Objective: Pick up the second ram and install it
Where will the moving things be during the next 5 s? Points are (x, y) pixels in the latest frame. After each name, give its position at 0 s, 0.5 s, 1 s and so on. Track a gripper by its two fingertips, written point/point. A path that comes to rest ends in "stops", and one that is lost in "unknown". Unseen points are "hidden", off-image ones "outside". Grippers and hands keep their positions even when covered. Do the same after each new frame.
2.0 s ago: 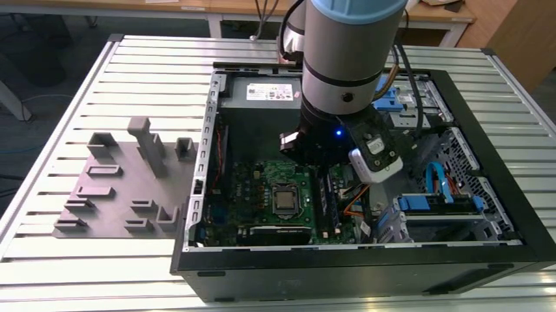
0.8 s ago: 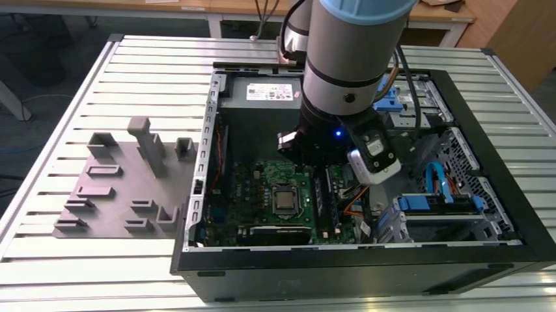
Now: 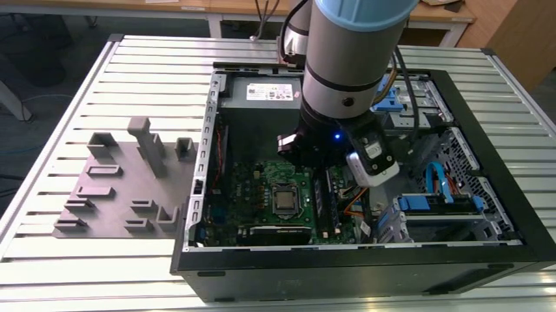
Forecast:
gripper: (317, 175)/(317, 175) (317, 176)/(316, 176) (316, 177)/(316, 177) (316, 179)/(315, 179) (315, 181)/(315, 181) (314, 184)/(314, 184) (314, 186)/(313, 186) stops

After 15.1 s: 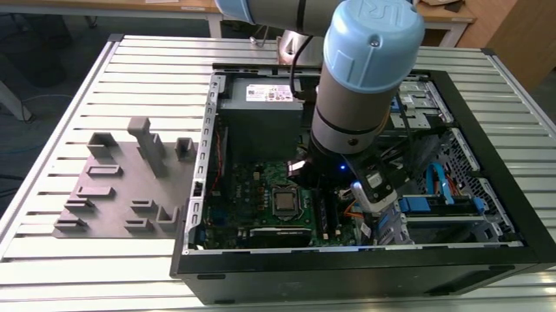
gripper: (322, 194)/(322, 194) (322, 195)/(322, 195) (322, 195)/(322, 195) (322, 195)/(322, 195) (322, 196)/(322, 196) (324, 196)/(320, 196) (326, 195)/(318, 196) (328, 189)/(320, 189) (329, 180)/(323, 180) (328, 170)/(328, 170) (328, 170)/(328, 170)

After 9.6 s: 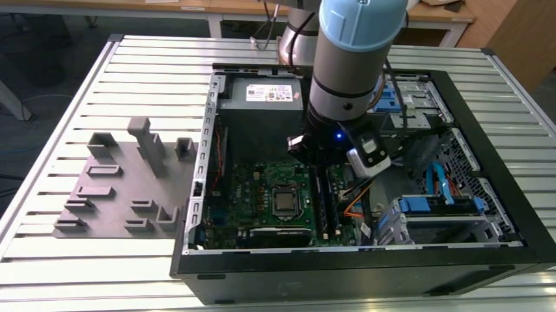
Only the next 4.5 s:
gripper: (320, 173)/(320, 173) (320, 174)/(320, 174) (320, 174)/(320, 174) (319, 175)/(319, 175) (320, 175)/(320, 175) (321, 170)/(321, 170) (322, 173)/(322, 173) (323, 184)/(323, 184) (324, 195)/(324, 195) (325, 203)/(325, 203)

